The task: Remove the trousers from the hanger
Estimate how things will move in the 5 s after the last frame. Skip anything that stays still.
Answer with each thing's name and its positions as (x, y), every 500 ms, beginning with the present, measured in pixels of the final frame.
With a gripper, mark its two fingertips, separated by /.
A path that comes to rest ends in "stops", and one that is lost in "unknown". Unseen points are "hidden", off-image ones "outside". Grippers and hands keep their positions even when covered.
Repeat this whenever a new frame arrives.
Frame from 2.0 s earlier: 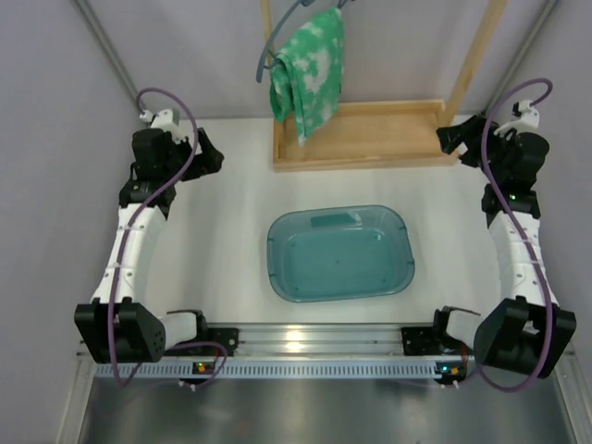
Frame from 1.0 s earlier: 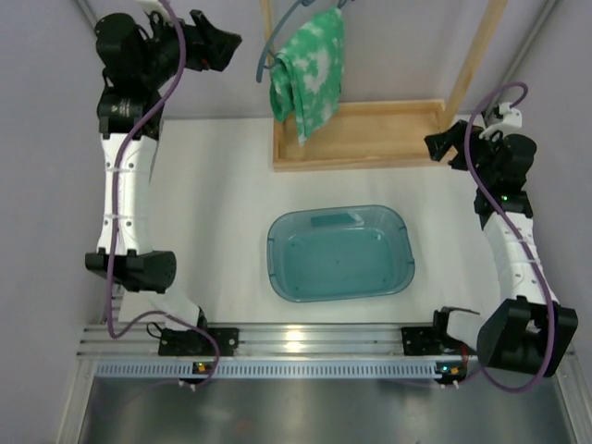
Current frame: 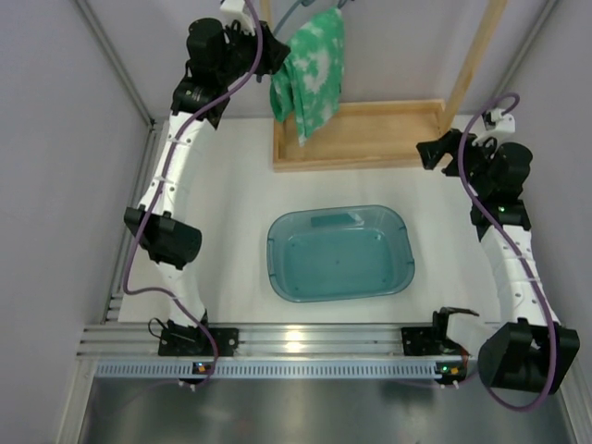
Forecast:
green tie-dye trousers: (309, 74) (310, 73) (308, 74) (306, 75) (308, 74) (309, 74) (309, 74) (312, 71) (317, 69) (320, 68) (322, 68)
blue-grey plastic hanger: (300, 22) (303, 22) (303, 21) (301, 22) (301, 22) (300, 22) (301, 22) (304, 20) (309, 19) (312, 18) (313, 17)
robot's left gripper: (275, 45)/(290, 48) (285, 46)/(289, 46) (285, 37)/(289, 38) (287, 33)/(291, 34) (287, 38)/(291, 39) outside (260, 13)/(283, 17) (277, 31)/(296, 35) (295, 35)/(298, 36) (296, 31)/(299, 32) (297, 27)/(300, 28)
robot's right gripper: (419, 144)/(447, 146) (419, 146)/(448, 147) (388, 139)/(419, 134) (395, 138)/(427, 133) (397, 139)/(429, 135) (397, 146)/(430, 141) (397, 149)/(430, 144) stops

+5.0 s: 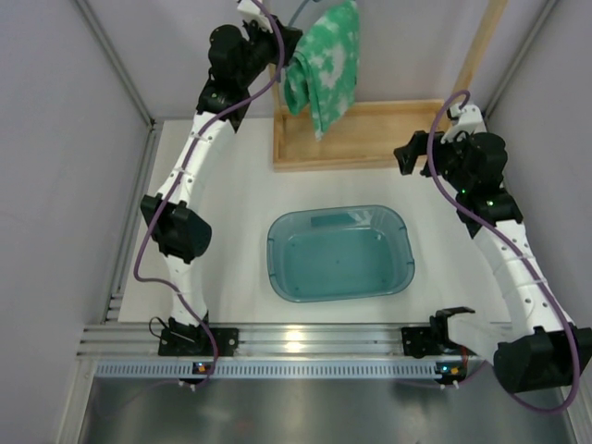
green tie-dye trousers: (322, 68) (321, 57) (304, 68) (298, 84) (287, 96) (279, 108) (272, 114) (277, 116) (281, 114) (281, 107) (273, 108)
blue-grey plastic hanger: (314, 17) (309, 6) (293, 15) (284, 33) (271, 46) (269, 57) (265, 63) (269, 65) (271, 64) (263, 60) (252, 66)
robot's left gripper: (297, 27)/(300, 28) (293, 11)/(297, 12) (279, 17)/(283, 18) (268, 47)/(272, 48) (254, 64)/(257, 65) (254, 80)/(258, 80) (255, 81)/(259, 82) (258, 84)/(262, 84) (260, 84)/(264, 84) (250, 80)/(254, 80) (241, 98)/(245, 98)
robot's right gripper: (396, 150)/(428, 146) (396, 146)/(429, 143) (374, 132)/(405, 125) (340, 118)/(373, 105) (281, 134)/(315, 111) (264, 117)/(301, 94) (260, 119)/(297, 95) (259, 132)/(294, 108) (263, 132)/(295, 112) (281, 109)/(282, 108) (281, 108)/(284, 107)

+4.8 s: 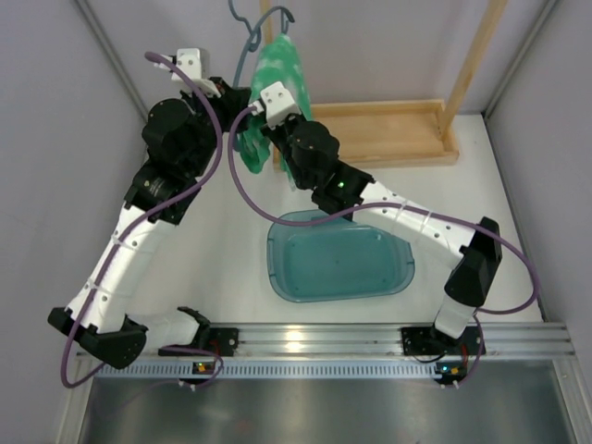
green tie-dye trousers: (276, 108) (268, 109) (279, 84) (342, 80) (370, 140) (384, 218) (400, 226) (391, 236) (362, 244) (337, 251) (328, 256)
blue-grey plastic hanger: (255, 63) (246, 74) (242, 85) (236, 109) (186, 116) (182, 125) (187, 138) (185, 150) (178, 158) (184, 165) (186, 168)
robot's left gripper: (243, 89)/(247, 89) (235, 102)/(239, 102) (233, 114)/(236, 113) (221, 139)/(225, 138) (183, 140)/(187, 139) (178, 152)/(182, 150) (179, 162)/(183, 161) (176, 181)/(179, 180) (171, 192)/(175, 191) (175, 199)/(178, 198) (177, 201)/(181, 200)
robot's right gripper: (281, 108)/(283, 107) (286, 97)/(288, 95) (310, 71)/(313, 70) (363, 44)/(367, 43) (405, 110)/(408, 109) (406, 187)/(409, 185) (436, 187)/(438, 186) (390, 206)/(392, 204) (338, 227)/(339, 225) (309, 248)/(309, 246) (275, 258)/(288, 228)

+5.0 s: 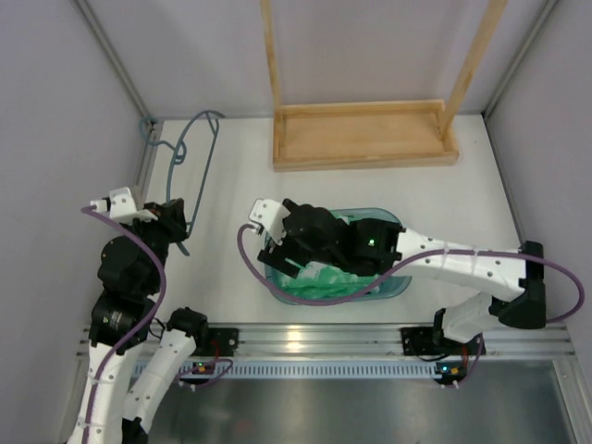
blue-grey plastic hanger: (186, 168) (195, 159) (225, 122) (255, 70) (285, 22) (294, 4) (293, 3) (278, 13) (284, 21) (276, 22) (274, 21)
robot's left gripper: (177, 201)/(181, 200) (182, 193)/(186, 192) (196, 161)/(200, 162) (231, 92)/(235, 93) (266, 52)/(271, 53) (275, 33)/(279, 34) (278, 34)/(282, 35) (260, 34)/(264, 34) (270, 42)/(273, 42) (248, 41)/(283, 44) (179, 80)/(221, 80)
robot's right gripper: (275, 258)/(288, 228) (332, 210)/(337, 206) (368, 171)/(405, 171) (411, 158)/(447, 168) (412, 152)/(449, 160) (399, 146)/(434, 150) (395, 150)/(430, 154) (395, 150)/(428, 154) (398, 152)/(432, 159) (395, 150)/(429, 155) (397, 124)/(431, 127)

